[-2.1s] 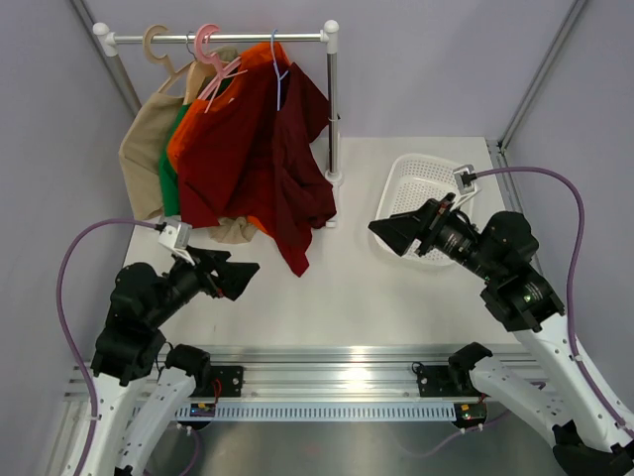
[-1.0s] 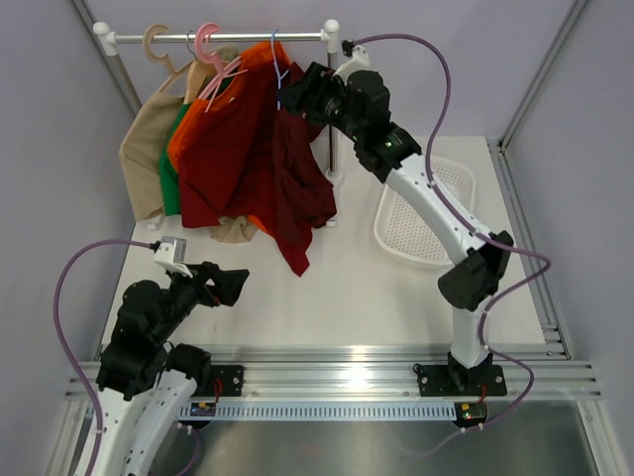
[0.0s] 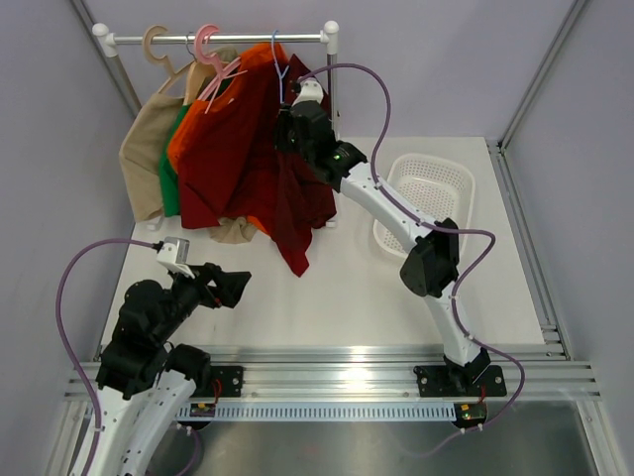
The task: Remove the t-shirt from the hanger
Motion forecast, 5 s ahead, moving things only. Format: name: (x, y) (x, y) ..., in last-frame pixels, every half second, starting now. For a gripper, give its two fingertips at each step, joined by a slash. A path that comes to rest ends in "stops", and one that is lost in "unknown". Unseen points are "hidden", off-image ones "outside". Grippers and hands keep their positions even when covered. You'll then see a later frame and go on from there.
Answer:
maroon t-shirt: (304, 152) (311, 160) (316, 177) (323, 201) (325, 214) (326, 219) (327, 222) (329, 222) (329, 210) (327, 201) (322, 197)
light blue wire hanger: (283, 85) (283, 88) (294, 113) (308, 153) (315, 165) (314, 169) (316, 170) (316, 171) (314, 172) (307, 166) (300, 157)
robot's left gripper: (220, 266)/(249, 271) (221, 267)/(249, 272) (220, 257)/(249, 260) (244, 209)/(265, 206) (292, 184)/(317, 180) (306, 166)/(322, 163) (313, 165)/(325, 163) (320, 168)/(325, 167) (319, 172)/(319, 172) (310, 166)/(311, 166) (302, 156)/(303, 156)
robot's right gripper: (273, 133)/(279, 133) (284, 128)/(284, 128) (298, 142)/(299, 142) (310, 196)/(310, 196) (314, 209)/(314, 209) (312, 215)/(312, 215) (317, 215)/(317, 215) (320, 216)/(320, 216) (311, 220)/(337, 212) (306, 259)/(331, 248) (313, 272)/(313, 272)

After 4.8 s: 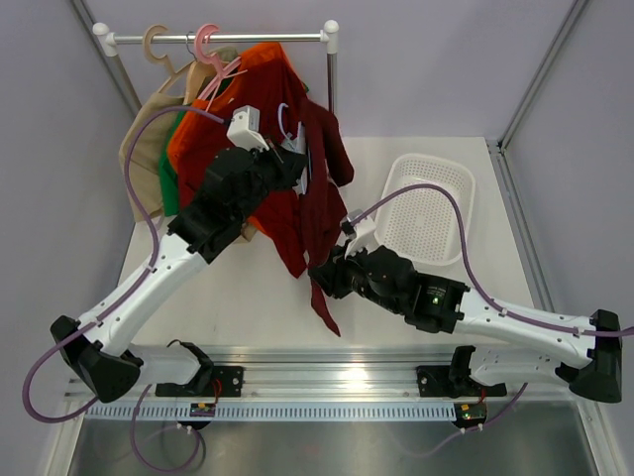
maroon t-shirt: (323, 196) (320, 198) (321, 199) (341, 226) (349, 218) (374, 128) (467, 167) (461, 125) (425, 169) (450, 146) (456, 186)
light blue wire hanger: (302, 162) (295, 149) (268, 152) (257, 214) (225, 242) (219, 261) (225, 259) (233, 256) (242, 247) (247, 243) (248, 238)
robot's left gripper: (305, 157)/(305, 157) (290, 135)/(291, 135) (269, 99)/(270, 99) (272, 189)/(272, 189) (227, 218)/(227, 218) (223, 237)/(224, 237) (233, 236)/(233, 236) (240, 232)/(241, 232) (247, 224)/(247, 224) (250, 219)/(251, 219) (251, 216)/(251, 216)
robot's right gripper: (310, 270)/(315, 267) (308, 293)/(308, 293) (337, 307)/(337, 307) (359, 256)/(359, 256) (375, 176)/(375, 176) outside outside outside (466, 94)/(466, 94) (510, 58)/(510, 58) (493, 72)/(493, 72)

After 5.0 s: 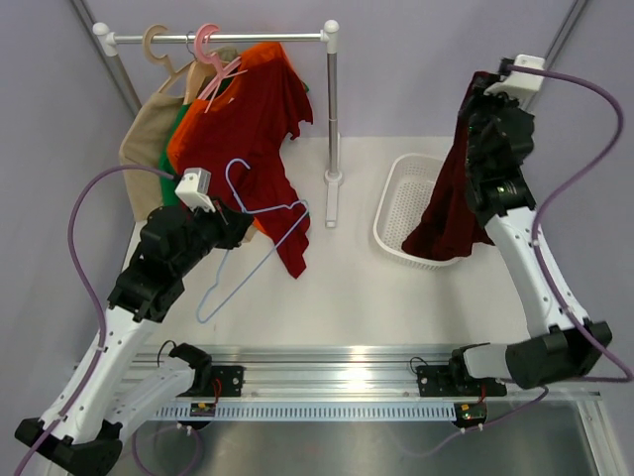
maroon t-shirt: (456, 190) (450, 187) (417, 216) stops
light blue wire hanger: (248, 238) (254, 226) (257, 153) (274, 122) (287, 100) (280, 92) (283, 96) (285, 103) stops
robot's left gripper: (251, 216)/(251, 216) (257, 203)/(257, 203) (256, 127)/(256, 127) (274, 93)/(274, 93) (285, 69)/(285, 69) (277, 68)/(278, 68) (282, 75)/(282, 75) (269, 92)/(297, 93) (245, 73)/(284, 72) (224, 102)/(264, 97) (206, 162)/(243, 160)
robot's right gripper: (482, 77)/(482, 77) (469, 87)/(469, 87) (416, 166)/(440, 174) (424, 179)/(444, 185) (419, 207)/(436, 210) (417, 218)/(435, 222) (430, 207)/(458, 221) (442, 185)/(471, 201) (472, 194)/(494, 212) (461, 219)/(479, 235) (463, 222)/(463, 223)

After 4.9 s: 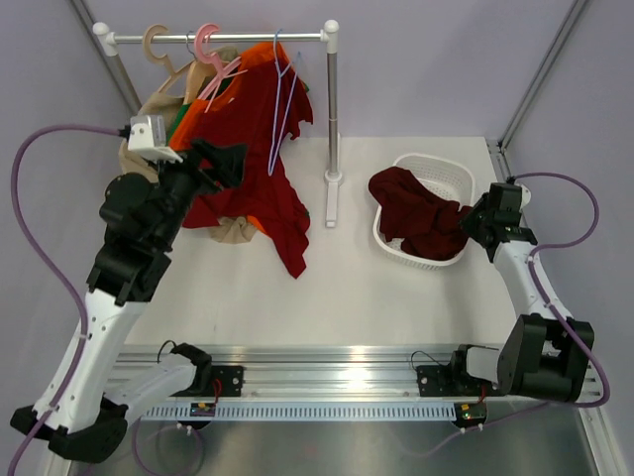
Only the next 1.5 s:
robot's left gripper: (207, 147)/(244, 144) (216, 234)/(249, 236) (220, 237)/(253, 241) (219, 238)/(251, 243)
robot's right gripper: (462, 222)/(467, 226) (434, 169)/(434, 169) (419, 180)/(438, 190) (445, 171)/(476, 181)

